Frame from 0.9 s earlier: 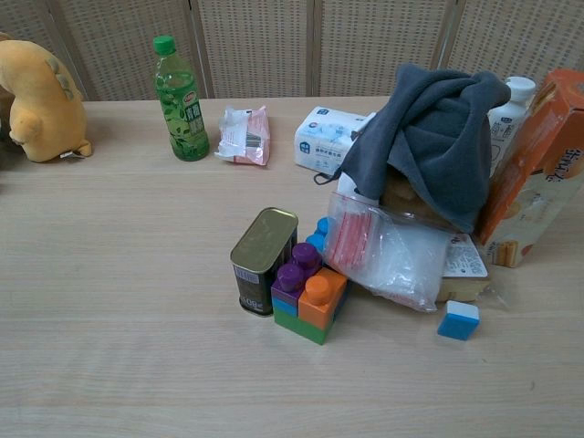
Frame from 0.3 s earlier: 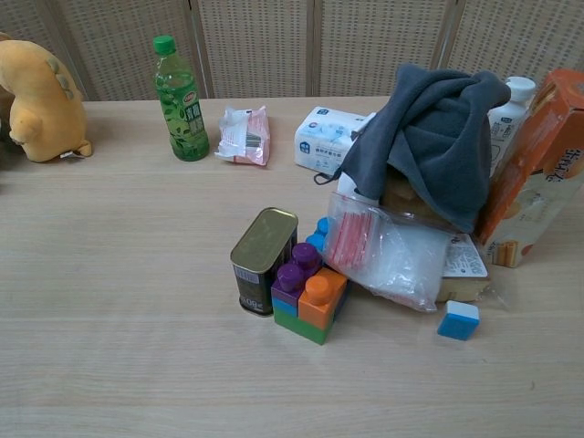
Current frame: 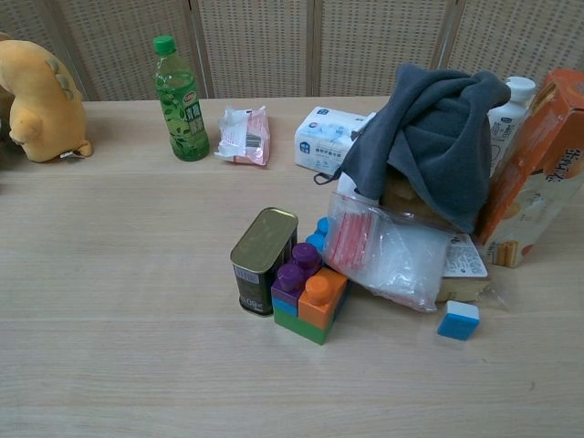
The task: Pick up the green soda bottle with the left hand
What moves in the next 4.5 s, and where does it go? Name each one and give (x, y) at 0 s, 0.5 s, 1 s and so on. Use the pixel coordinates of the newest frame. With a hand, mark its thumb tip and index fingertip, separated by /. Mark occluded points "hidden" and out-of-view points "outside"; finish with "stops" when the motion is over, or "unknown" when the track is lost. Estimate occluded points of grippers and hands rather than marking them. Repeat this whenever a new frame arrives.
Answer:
green soda bottle: (182, 102) (182, 102) (182, 102) (182, 102) (182, 102) (175, 103) (169, 94) (171, 48) (196, 9) hidden
left robot hand: outside (100, 86)/(99, 5) (151, 76)/(144, 0) (175, 86)/(168, 12) (187, 105)/(177, 34) (185, 105)/(162, 30) (178, 96)/(154, 30) (173, 46)/(155, 5) outside outside

